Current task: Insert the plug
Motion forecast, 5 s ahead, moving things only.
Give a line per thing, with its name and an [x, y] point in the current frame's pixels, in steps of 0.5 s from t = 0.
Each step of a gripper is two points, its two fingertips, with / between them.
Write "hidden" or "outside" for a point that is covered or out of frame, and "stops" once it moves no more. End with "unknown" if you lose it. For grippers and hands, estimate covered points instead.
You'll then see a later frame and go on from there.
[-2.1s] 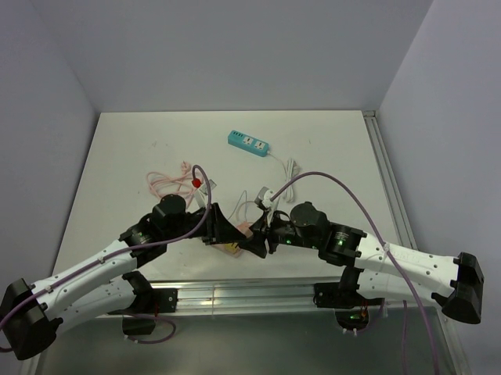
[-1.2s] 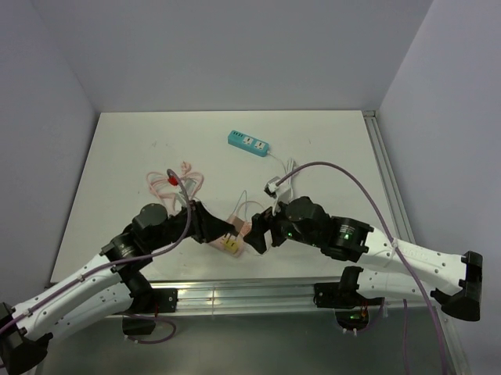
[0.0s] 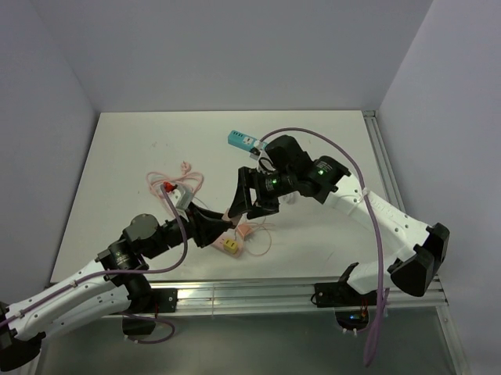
tan plug adapter: [232, 217] [235, 223] [236, 224] [237, 227] [237, 229] [237, 223] [236, 209] hidden hidden hidden hidden
robot's left gripper: [227, 216]/[232, 222] [231, 221]/[235, 226] [231, 222]/[235, 228] [232, 223]/[236, 229] [232, 227]/[236, 233] [217, 216]/[234, 230] [180, 196]/[205, 191] [143, 202]/[165, 183] [135, 213]/[154, 190] [133, 217]/[153, 194] [133, 217]/[152, 194]
robot's right gripper: [229, 214]/[247, 216] [230, 217]/[245, 218] [231, 221]/[247, 221] [230, 225]/[243, 226] [231, 229]/[242, 231] [239, 215]/[250, 213] [230, 214]/[241, 206] [207, 230]/[216, 219] [208, 235]/[216, 223] [213, 238]/[220, 226] [213, 241]/[219, 229]

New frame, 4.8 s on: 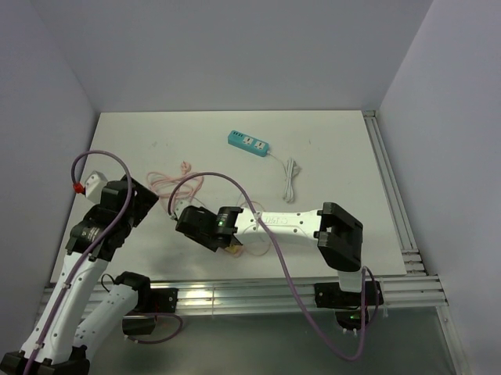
robot's left gripper: [132, 217]/[152, 194] [134, 217]/[153, 194] [135, 216]/[155, 193] [138, 214]/[157, 193] [139, 214]/[158, 192] [140, 214]/[159, 193] [142, 215]/[160, 194] [142, 216]/[161, 195] [144, 216]/[162, 196] [147, 218]/[165, 199] [149, 219]/[167, 199]
robot's right gripper: [212, 239]/[219, 227] [210, 241]/[217, 229] [211, 239]/[217, 228] [214, 239]/[221, 228] [213, 239]/[220, 228] [212, 239]/[219, 229] [211, 238]/[219, 228] [205, 223]/[226, 204] [233, 218]/[246, 209] [234, 228]/[247, 218] [235, 230]/[245, 224]

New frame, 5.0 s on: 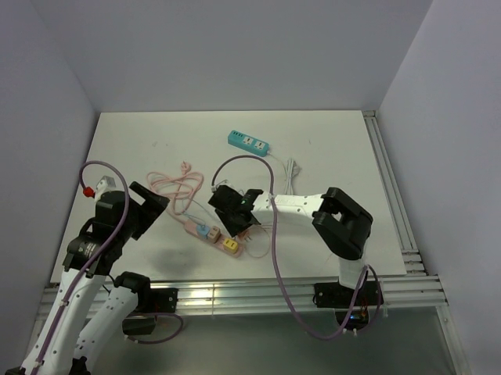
pink charger plug: [243, 233] [246, 229] [257, 206] [263, 212] [275, 229] [274, 217] [230, 142] [254, 212] [280, 230] [274, 227] [269, 225]
thin pink coiled cable: [258, 241] [258, 239] [265, 235] [269, 235] [269, 237] [271, 236] [264, 197] [245, 174] [250, 175] [252, 178] [257, 187]
thin light blue cable: [218, 210] [218, 210] [219, 204] [222, 205] [226, 209] [229, 204] [211, 178] [217, 208] [225, 208] [228, 207] [230, 207]
robot's left gripper: [149, 219]/[167, 199] [151, 219]/[168, 200] [161, 214]/[178, 198] [166, 207]/[182, 194] [176, 204]/[190, 195] [181, 204]/[195, 195] [180, 206]/[194, 198] [183, 203]/[197, 196] [183, 205]/[196, 198] [189, 204]/[200, 200] [222, 215]/[236, 216]
robot's right gripper: [235, 230]/[245, 224] [236, 225]/[246, 219] [252, 194]/[263, 189] [256, 205]/[265, 201] [270, 224]/[280, 221] [269, 209]/[279, 207] [223, 131]/[234, 129] [251, 213]/[261, 210] [275, 220]/[287, 218] [268, 218]/[278, 216] [263, 215]/[272, 214]

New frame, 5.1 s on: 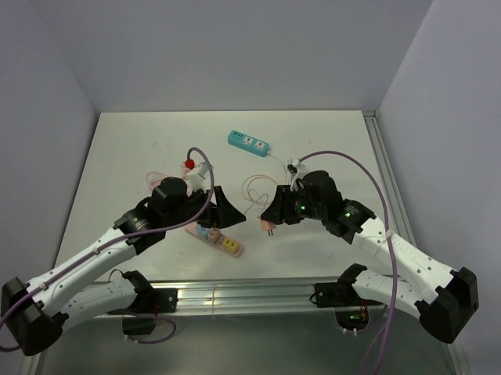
pink charger plug: [268, 224] [269, 225] [269, 227] [278, 226] [288, 217] [284, 213] [280, 208] [276, 204] [275, 203] [272, 204] [258, 211]
thin light blue cable: [231, 207] [231, 208] [227, 209] [215, 188] [201, 197] [205, 197] [207, 196] stops
robot's left gripper: [229, 215]/[244, 217] [236, 207]/[252, 208] [250, 210]/[250, 210] [230, 163]/[230, 163] [192, 167]/[214, 157] [228, 182]/[241, 188] [254, 199]/[271, 213] [260, 197]/[278, 209] [265, 201]/[277, 208] [270, 205]/[276, 208] [253, 212]/[258, 217]
robot's right gripper: [262, 216]/[272, 214] [263, 217]/[272, 216] [264, 217]/[272, 216] [275, 216]/[285, 216] [286, 207]/[297, 208] [280, 204]/[290, 209] [279, 195]/[286, 203] [278, 194]/[284, 203] [277, 193]/[283, 201] [276, 194]/[283, 202] [262, 203]/[281, 208]

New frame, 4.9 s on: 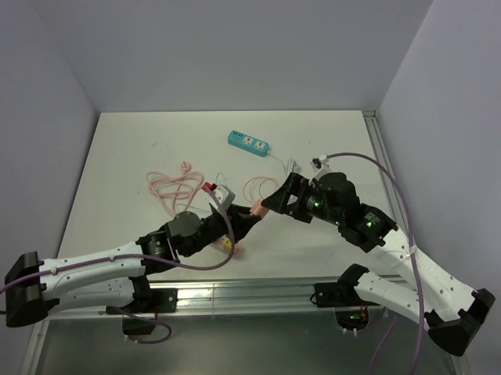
pink charger plug: [259, 209] [252, 223] [253, 227] [254, 228] [254, 228] [254, 228] [261, 212] [238, 217] hidden hidden hidden
thin pink coiled cable: [261, 191] [264, 204] [265, 206] stops
robot's left gripper: [254, 210]/[259, 216] [248, 222]/[252, 230] [249, 224]/[252, 232] [248, 225]/[252, 233] [248, 225]/[252, 233] [248, 225]/[252, 233] [225, 204]/[247, 218] [176, 204]/[199, 192] [149, 215]/[170, 195] stops
robot's right gripper: [263, 202]/[282, 209] [252, 219]/[267, 221] [250, 223]/[263, 226] [249, 221]/[261, 226] [248, 222]/[258, 226] [249, 223]/[258, 226] [259, 206]/[270, 206] [237, 212]/[249, 205] [219, 231]/[228, 219] [216, 241]/[223, 228] [214, 242]/[222, 229]

